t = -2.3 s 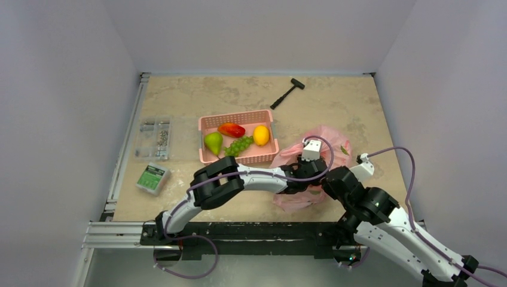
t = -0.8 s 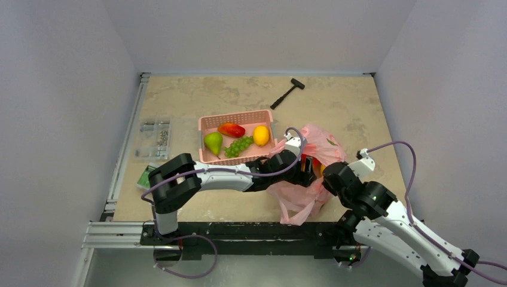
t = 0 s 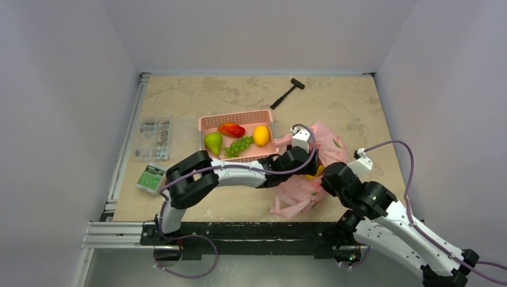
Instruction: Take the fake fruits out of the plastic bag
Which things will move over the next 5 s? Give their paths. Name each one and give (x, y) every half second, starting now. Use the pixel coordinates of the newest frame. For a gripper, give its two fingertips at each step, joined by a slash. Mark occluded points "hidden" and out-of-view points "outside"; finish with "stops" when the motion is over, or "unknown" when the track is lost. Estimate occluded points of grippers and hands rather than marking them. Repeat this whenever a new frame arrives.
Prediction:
round red apple: hidden hidden hidden hidden hidden (302, 148) (305, 143) hidden (301, 150) hidden (302, 163)
robot's left gripper: (306, 159)/(319, 163) (296, 144)/(315, 149) (303, 139)/(317, 143) (309, 148)/(311, 149) (308, 156)/(311, 157) (284, 160)/(284, 160) (296, 163)/(304, 168) (310, 173)/(319, 178) (299, 185)/(308, 190) (298, 182)/(307, 189) (296, 178)/(307, 185)
robot's right gripper: (323, 178)/(323, 178) (323, 178)/(323, 178) (323, 174)/(323, 174) (325, 174)/(325, 174) (327, 175)/(327, 175) (328, 174)/(328, 174) (327, 171)/(327, 171) (329, 169)/(329, 169) (326, 186)/(329, 189) (315, 166)/(330, 180) (320, 181)/(320, 181)

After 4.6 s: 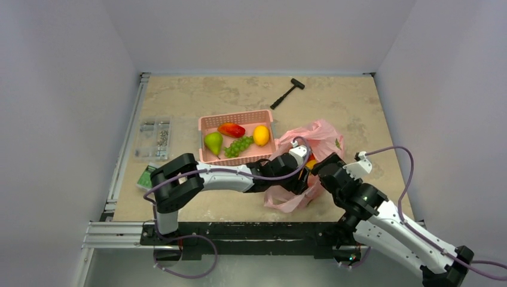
yellow banana: (309, 166) (309, 169) (310, 172) (311, 174) hidden hidden (307, 164) (313, 158) (294, 162) (258, 184) (240, 186)
tapered red-orange fruit: hidden hidden hidden hidden hidden hidden (313, 166) hidden (314, 158) (305, 152) (303, 151)
orange-yellow mango: hidden hidden hidden (323, 170) hidden hidden (322, 172) hidden hidden (311, 160) (311, 163)
robot's left gripper: (298, 181)/(307, 188) (296, 175)/(307, 182) (308, 159)/(319, 165) (309, 164)/(320, 173) (313, 169)/(317, 174) (310, 152)/(316, 158) (307, 149)/(313, 154) (319, 130)/(326, 136) (307, 128)/(314, 132) (264, 174)/(270, 179) (254, 191)/(259, 196)
robot's right gripper: (315, 165)/(330, 180) (319, 181)/(319, 181) (323, 177)/(323, 177) (324, 177)/(324, 177) (324, 180)/(324, 180) (325, 180)/(325, 180) (324, 179)/(324, 179) (317, 178)/(317, 178) (320, 177)/(320, 177) (325, 155)/(325, 155) (330, 156)/(330, 156)

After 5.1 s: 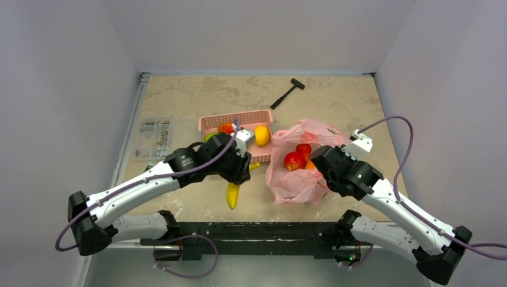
pink plastic bag: (306, 161) (311, 161) (309, 161) (301, 179) (302, 182) (305, 180) (309, 176) (309, 175) (306, 179) stops
yellow banana: (237, 184) (232, 150) (237, 144) stops
round red apple: (294, 162) (303, 165) (303, 166) (291, 173) (293, 175) (292, 174) hidden hidden (299, 179) (288, 177) (251, 145)
tapered red-orange fruit: (303, 151) (314, 156) (314, 157) (301, 166) (302, 170) (305, 165) (315, 160) (314, 159) (308, 164) stops
orange-yellow mango: (311, 164) (325, 165) (322, 166) (312, 177) stops
robot's left gripper: (243, 173)/(249, 177) (229, 136)/(236, 137) (223, 126)/(243, 129) (267, 169)/(280, 176) (288, 180)/(297, 186) (288, 168)/(301, 175) (291, 165)/(306, 174) (295, 166)/(309, 175) (291, 175)/(304, 184) (281, 173)/(293, 183) (237, 140)/(253, 146)
robot's right gripper: (335, 160)/(335, 160) (335, 162)/(335, 162) (325, 162)/(325, 162) (319, 183)/(319, 183) (316, 188)/(316, 188) (317, 186)/(317, 186) (318, 184)/(318, 184) stops

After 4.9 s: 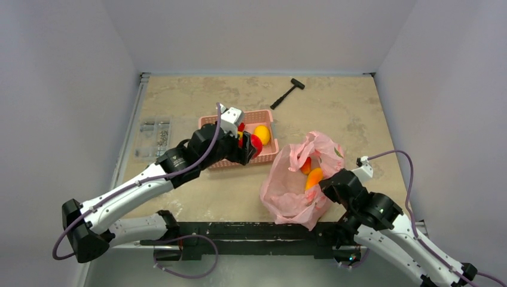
pink plastic bag: (303, 181) (303, 181) (301, 180) (297, 178) (295, 182) (290, 186) (286, 182) (288, 180) (292, 179) (295, 174) (302, 169)
tapered red-orange fruit: (305, 165) (305, 165) (304, 164) (303, 163) (294, 166) (290, 170) hidden hidden hidden hidden (306, 159)
orange-yellow mango: (314, 179) (314, 179) (313, 179) (311, 178) (304, 181) (298, 183) (296, 183) (296, 184) (300, 183) (306, 178) (312, 169)
robot's left gripper: (241, 142)/(256, 149) (236, 134)/(251, 137) (237, 136)/(258, 140) (241, 145)/(260, 150) (277, 194)/(285, 207) (279, 187)/(293, 196) (278, 171)/(296, 173) (277, 173)/(295, 174) (288, 166)/(296, 168) (301, 161)/(308, 163) (302, 163)/(309, 165)
robot's right gripper: (320, 182)/(320, 182) (320, 182)/(320, 182) (319, 182)/(319, 182) (312, 179)/(312, 179) (306, 184)/(306, 184) (301, 188)/(301, 188) (298, 187)/(298, 187) (300, 186)/(300, 186) (301, 185)/(301, 185) (309, 182)/(309, 182) (326, 170)/(326, 170)

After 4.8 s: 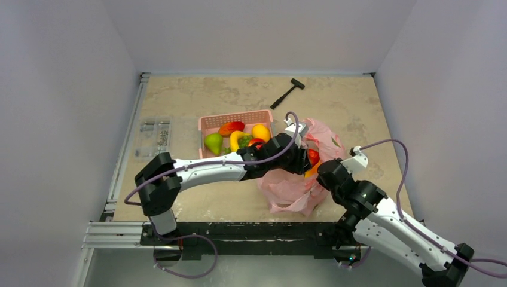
pink plastic bag: (301, 167) (305, 171) (306, 168) (307, 165) (307, 165) (307, 165) (305, 165) (301, 165) (301, 167) (302, 170) (311, 173)
tapered red-orange fruit: (311, 157) (295, 162) (266, 158) (246, 155) (224, 131) stops
robot's left gripper: (304, 163)/(311, 166) (287, 166)/(294, 169) (267, 167)/(272, 171) (223, 150)/(230, 153) (217, 128)/(224, 130) (219, 132)/(226, 134) (214, 133)/(230, 137) (247, 155)/(257, 157) (278, 170)/(284, 169) (302, 169)/(313, 170) (306, 170)/(322, 175)
robot's right gripper: (321, 171)/(321, 171) (332, 172)/(332, 172) (332, 172)/(332, 172) (332, 170)/(332, 170) (332, 170)/(332, 170) (331, 169)/(331, 169) (331, 169)/(331, 169) (320, 168)/(320, 168) stops

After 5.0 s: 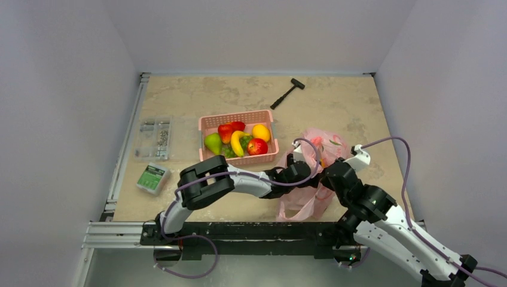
pink plastic bag: (312, 174) (311, 174) (309, 173) (307, 172) (312, 166) (325, 153) (341, 152) (342, 157) (343, 157) (343, 156) (345, 162)
orange-yellow mango: (322, 166) hidden hidden (309, 159) (294, 158) (262, 151) (228, 134) hidden hidden (248, 130) (248, 130)
robot's left gripper: (306, 170)/(322, 175) (307, 172)/(315, 175) (301, 164)/(308, 168) (304, 159)/(312, 164) (284, 174)/(290, 178) (247, 157)/(255, 162) (220, 147)/(229, 149) (242, 128)/(251, 130) (240, 136)/(248, 137) (232, 134)/(251, 135) (209, 123)/(231, 124)
robot's right gripper: (321, 170)/(321, 170) (319, 170)/(319, 170) (316, 172)/(316, 172) (318, 177)/(318, 177) (328, 172)/(328, 172) (346, 151)/(346, 151) (356, 154)/(356, 154) (354, 159)/(355, 159) (356, 158)/(356, 158) (355, 157)/(356, 158) (351, 146)/(369, 165)

